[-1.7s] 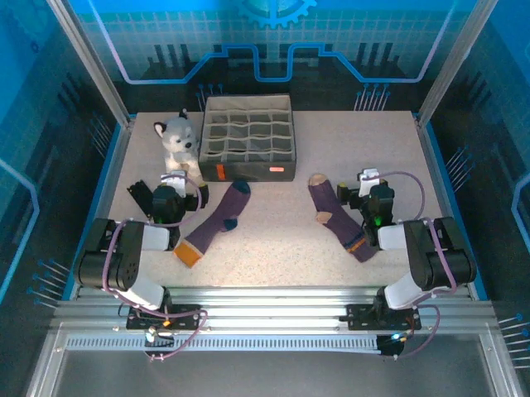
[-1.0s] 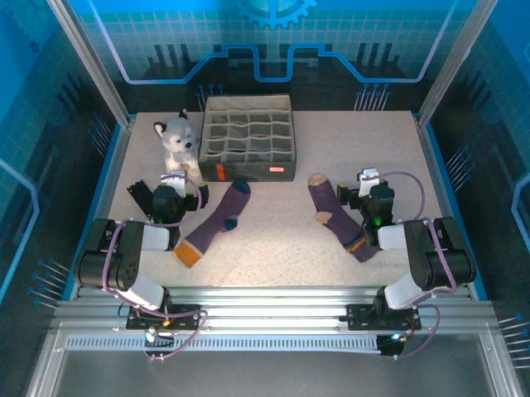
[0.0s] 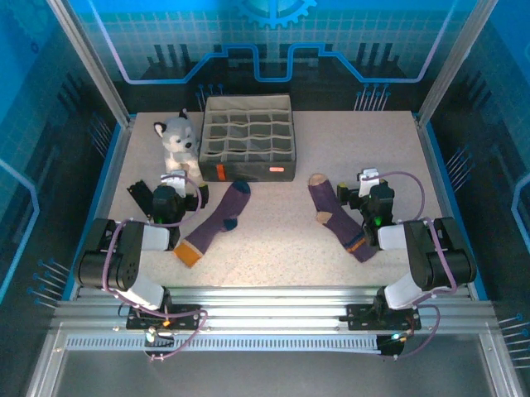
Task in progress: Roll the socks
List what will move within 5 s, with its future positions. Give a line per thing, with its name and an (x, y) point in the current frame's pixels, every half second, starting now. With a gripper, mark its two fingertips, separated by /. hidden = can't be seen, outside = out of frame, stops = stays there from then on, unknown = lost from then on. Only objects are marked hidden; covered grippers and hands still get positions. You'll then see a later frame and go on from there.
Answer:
purple sock with orange cuff: (214, 224) (214, 224) (214, 224) (214, 224) (223, 226) (237, 226) (254, 222) (264, 218) stops
robot's left gripper: (174, 184)/(201, 185) (169, 171)/(198, 171) (207, 211)/(219, 209) (194, 235)/(205, 229) (202, 246)/(210, 242) (225, 255)/(233, 250) (254, 242)/(262, 238) (262, 212)/(272, 209) (237, 199)/(245, 200) (227, 199)/(235, 201) (227, 197)/(235, 199)
robot's right gripper: (344, 184)/(372, 181) (346, 164)/(376, 163) (275, 203)/(295, 198) (234, 211)/(256, 210) (236, 213)/(254, 212) (257, 202)/(275, 200) (274, 219)/(288, 209) (277, 245)/(285, 227) (272, 264)/(274, 250) (265, 268)/(265, 256) (263, 265)/(263, 255)

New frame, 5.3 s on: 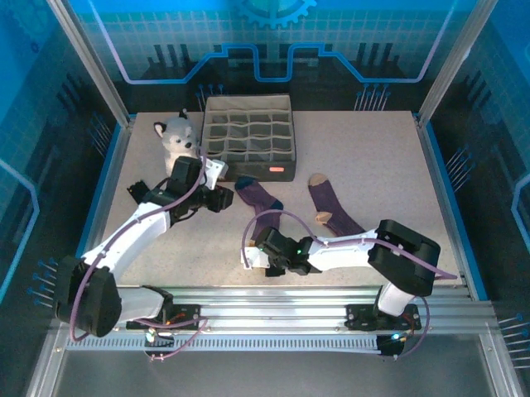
robot's left gripper: (222, 192)/(231, 195) (223, 208)/(232, 224) (252, 239)/(252, 255) (262, 242)/(261, 260) (266, 248)/(266, 249) (273, 248)/(273, 248) (275, 257)/(275, 257) (274, 254)/(274, 255) (269, 233)/(269, 234) (248, 256)/(248, 256) (249, 255)/(249, 255)
robot's right gripper: (262, 259)/(262, 257) (268, 251)/(268, 251) (270, 248)/(270, 248) (273, 248)/(273, 248) (273, 244)/(273, 243) (285, 235)/(291, 226) (287, 245)/(294, 233) (285, 257)/(291, 245) (284, 256)/(289, 240) (268, 270)/(272, 254) (256, 264)/(260, 253)

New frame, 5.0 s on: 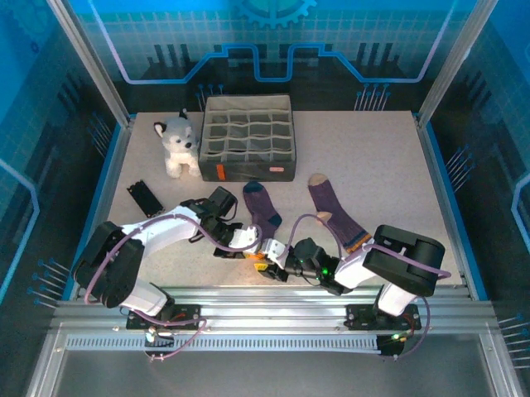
robot's left gripper: (249, 255)/(249, 255) (248, 253)/(247, 256) (243, 230)/(243, 240) (241, 236)/(242, 244) (248, 252)/(247, 258) (251, 251)/(250, 259) (255, 248)/(255, 251) stops
robot's right gripper: (256, 264)/(260, 253) (257, 257)/(258, 257) (259, 249)/(259, 249) (258, 256)/(258, 256) (261, 254)/(261, 254) (259, 254)/(260, 254) (260, 252)/(260, 252) (262, 252)/(262, 252) (264, 251)/(269, 248) (263, 260)/(268, 251) (271, 270)/(271, 257)

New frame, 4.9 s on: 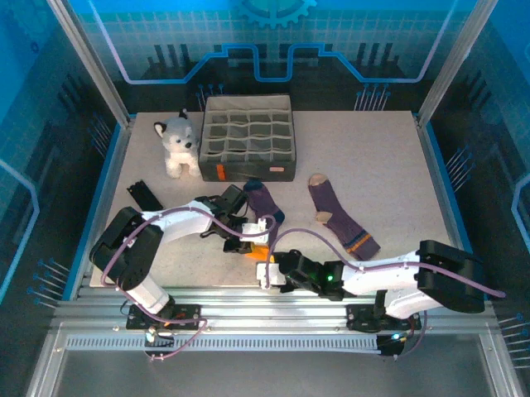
robot's left gripper: (252, 247)/(252, 250) (252, 247)/(251, 250) (252, 247)/(251, 250) (251, 247)/(251, 250) (243, 225)/(243, 234) (235, 223)/(237, 238) (244, 247)/(241, 259) (248, 248)/(245, 261) (252, 241)/(249, 254) (252, 246)/(248, 258) (252, 251)/(250, 257)
robot's right gripper: (270, 271)/(271, 259) (268, 267)/(265, 254) (267, 266)/(263, 256) (264, 253)/(264, 253) (269, 257)/(269, 257) (264, 259)/(264, 259) (264, 257)/(264, 256) stops

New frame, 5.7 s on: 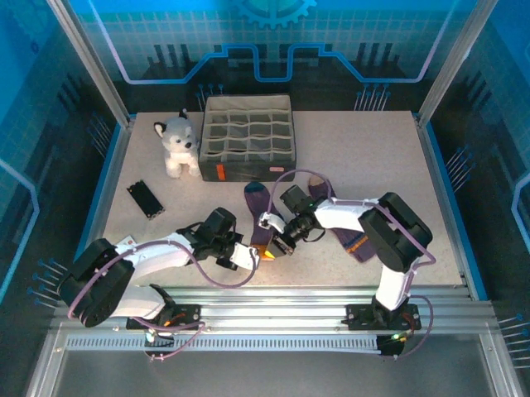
robot's left gripper: (251, 255)/(251, 255) (249, 254)/(249, 254) (249, 250)/(249, 250) (248, 251)/(248, 251) (247, 250)/(247, 250) (248, 248)/(248, 248) (246, 239)/(245, 244) (242, 236)/(241, 241) (243, 237)/(243, 244) (250, 225)/(251, 233) (258, 219)/(263, 226)
robot's right gripper: (267, 254)/(268, 253) (274, 256)/(277, 246) (271, 259)/(273, 244) (266, 257)/(269, 242) (266, 257)/(270, 246) (268, 252)/(268, 252) (265, 248)/(265, 248) (263, 244)/(263, 243) (266, 241)/(266, 240) (267, 238)/(267, 238) (276, 236)/(276, 236)

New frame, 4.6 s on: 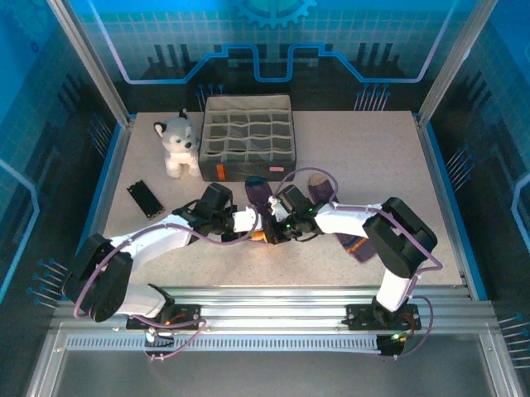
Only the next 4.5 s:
purple sock with orange cuff: (262, 209) (266, 210) (270, 211) (273, 217) (273, 218) (274, 218) (274, 219) (274, 220) (275, 222) (279, 224)
robot's left gripper: (251, 225)/(252, 233) (255, 219)/(262, 226) (258, 230)/(266, 238) (258, 240)/(264, 251) (266, 242)/(270, 252) (269, 244)/(272, 250) (266, 242)/(268, 253) (269, 246)/(271, 258) (270, 254)/(270, 256) (277, 254)/(277, 255)
robot's right gripper: (267, 239)/(267, 239) (278, 236)/(279, 236) (283, 242)/(283, 242) (286, 249)/(286, 249) (287, 250)/(287, 250) (287, 251)/(287, 251) (288, 252)/(288, 252) (288, 252)/(288, 252) (289, 253)/(289, 253) (293, 257)/(296, 257)

